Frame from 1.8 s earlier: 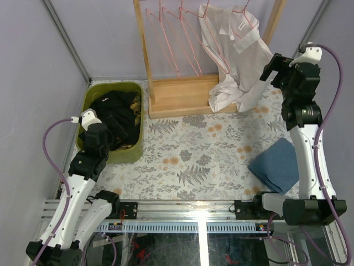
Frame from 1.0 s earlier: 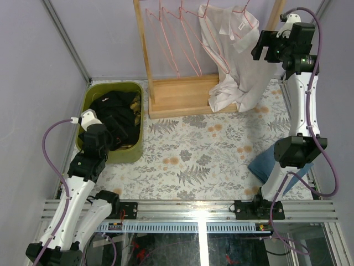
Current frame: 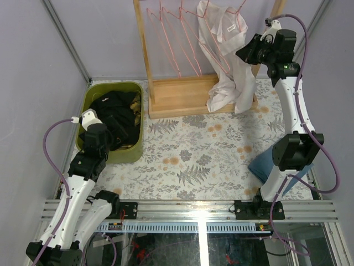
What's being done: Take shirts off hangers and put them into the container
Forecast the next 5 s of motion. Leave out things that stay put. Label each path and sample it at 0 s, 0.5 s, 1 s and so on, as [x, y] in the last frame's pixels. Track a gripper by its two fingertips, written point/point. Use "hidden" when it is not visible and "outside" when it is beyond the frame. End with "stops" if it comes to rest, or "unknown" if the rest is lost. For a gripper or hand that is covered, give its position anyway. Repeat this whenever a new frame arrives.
white collared shirt: [228, 58] [228, 56] [234, 64] [240, 83] [234, 103] [223, 112] [207, 134] [194, 147] [183, 158] [179, 165] [179, 165]
pink wire hanger: [236, 27] [241, 24] [250, 35] [257, 60] [242, 88] [220, 102] [203, 114] [194, 119] [181, 131] [172, 141] [171, 141]
robot's left gripper: [104, 138]/[122, 127] [104, 138]/[123, 127] [105, 138]/[123, 128] [104, 138]/[123, 127] [105, 138]/[123, 128] [106, 138]/[124, 128] [106, 138]/[124, 128] [98, 138]/[115, 126] [110, 120]/[126, 112] [147, 116]/[157, 116] [164, 123]/[173, 125]
robot's right gripper: [237, 53]/[237, 53] [238, 50]/[238, 50] [249, 50]/[249, 50] [256, 94]/[256, 94] [251, 116]/[251, 116] [239, 128]/[239, 128] [231, 140]/[231, 140] [224, 141]/[224, 141] [211, 146]/[211, 146] [201, 153]/[201, 153] [201, 153]/[201, 153]

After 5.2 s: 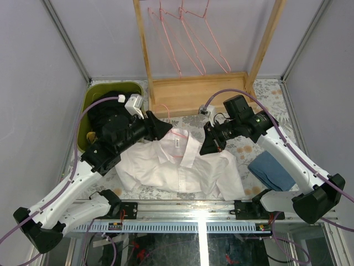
pink wire hanger: [171, 141] [171, 141] [171, 141] [169, 142] [168, 143] [166, 143] [165, 144] stops
robot's left gripper: [165, 124]/[172, 124] [171, 125]/[174, 125] [173, 124]/[175, 125] [173, 127]/[173, 127] [172, 127]/[172, 127] [170, 126]/[170, 126] [169, 127]/[169, 128] [168, 127]/[168, 127] [167, 127]/[167, 127] [165, 129]/[166, 129] [166, 130]/[166, 130]
robot's right gripper: [200, 153]/[200, 153] [200, 153]/[200, 153] [201, 153]/[201, 153] [199, 152]/[203, 145] [197, 141]/[199, 138] [197, 139]/[200, 136] [195, 140]/[197, 137] [196, 138]/[196, 138] [197, 137]/[197, 136] [194, 138]/[199, 133] [190, 140]/[193, 136]

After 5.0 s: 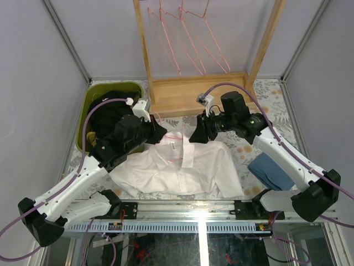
white collared shirt: [178, 165] [179, 164] [180, 162] [181, 161] [181, 161] [180, 161] [180, 161] [180, 161] [181, 159] stops
robot's left gripper: [166, 130]/[166, 130] [166, 129]/[166, 129] [160, 129]/[160, 129] [159, 128]/[159, 128] [158, 129]/[158, 129] [158, 129]/[158, 129] [157, 129]/[157, 129] [157, 128]/[158, 128] [157, 128]/[158, 128] [150, 127]/[150, 127] [154, 128]/[154, 128]
robot's right gripper: [190, 140]/[193, 137] [192, 138]/[192, 138] [197, 132]/[197, 132] [211, 130]/[214, 128] [199, 133]/[209, 126] [195, 136]/[201, 132] [201, 131]/[209, 125] [192, 138]/[201, 132] [203, 132]/[204, 131] [214, 129]/[216, 127] [208, 129]/[216, 123]

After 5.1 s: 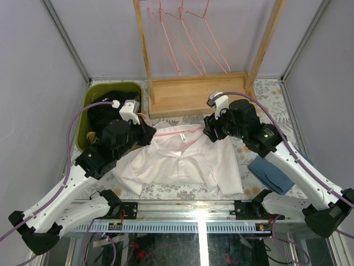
white collared shirt: [180, 158] [180, 158] [181, 157] [181, 157] [182, 157] [180, 159] [176, 161] [174, 163] stops
pink wire hanger: [160, 142] [161, 143] [163, 144] [164, 143] [165, 142] [165, 143] [164, 144] [163, 146] [166, 144] [167, 143] [170, 140]
robot's left gripper: [155, 129]/[155, 129] [156, 130]/[156, 130] [156, 131]/[156, 131] [155, 129]/[156, 129] [156, 129]/[157, 129] [156, 129]/[157, 130] [158, 130]/[158, 131] [163, 134]/[163, 135] [160, 133]/[161, 133] [148, 141]/[161, 144] [148, 145]/[155, 145]
robot's right gripper: [204, 131]/[213, 123] [208, 127]/[209, 126] [214, 124]/[215, 124] [215, 123]/[221, 121] [218, 121]/[231, 114] [216, 122]/[232, 113] [205, 131]/[219, 118] [198, 145]/[206, 133] [199, 148]/[199, 148] [203, 148]/[203, 148] [206, 147]/[206, 147]

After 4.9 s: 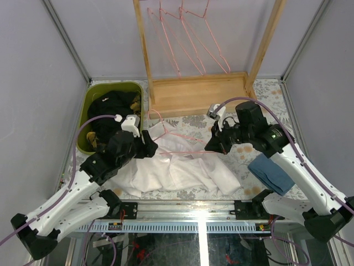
pink wire hanger: [169, 140] [187, 127] [219, 98] [254, 70] [252, 61] [240, 52] [226, 29] [220, 34] [222, 32] [217, 33] [219, 33]
robot's left gripper: [146, 145]/[157, 145] [150, 144]/[150, 144] [151, 146]/[152, 146] [167, 156]/[167, 156] [154, 148]/[170, 151] [143, 143]/[162, 145] [142, 144]/[161, 145] [140, 144]/[158, 144] [140, 143]/[159, 142] [151, 150]/[170, 150] [164, 156]/[181, 157]
robot's right gripper: [205, 147]/[205, 147] [220, 143]/[220, 143] [245, 134]/[245, 134] [271, 111]/[271, 111] [255, 99]/[255, 99] [250, 81]/[250, 81] [236, 51]/[236, 51] [229, 62]/[242, 61] [256, 90]/[275, 94] [219, 134]/[230, 138] [192, 151]/[200, 153]

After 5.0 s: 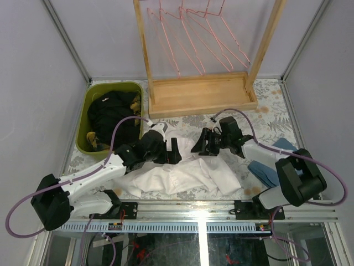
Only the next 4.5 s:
white collared shirt: [173, 163] [174, 163] [178, 162] [183, 163] [187, 164] [186, 166] [185, 166] [186, 171] [181, 167] [176, 150]
robot's left gripper: [164, 157]/[181, 158] [166, 163]/[183, 164] [175, 166]/[178, 166] [200, 143]/[200, 143] [181, 171]/[189, 176] [177, 139]/[194, 148] [182, 152]/[196, 159] [188, 163]/[201, 171] [191, 160]/[191, 160] [176, 131]/[176, 131]
robot's right gripper: [191, 151]/[199, 153] [186, 150]/[187, 151] [193, 143]/[196, 143] [228, 132]/[244, 136] [234, 135]/[251, 139] [230, 137]/[247, 140] [227, 138]/[244, 141] [223, 140]/[240, 143] [230, 137]/[246, 142] [231, 137]/[248, 142]

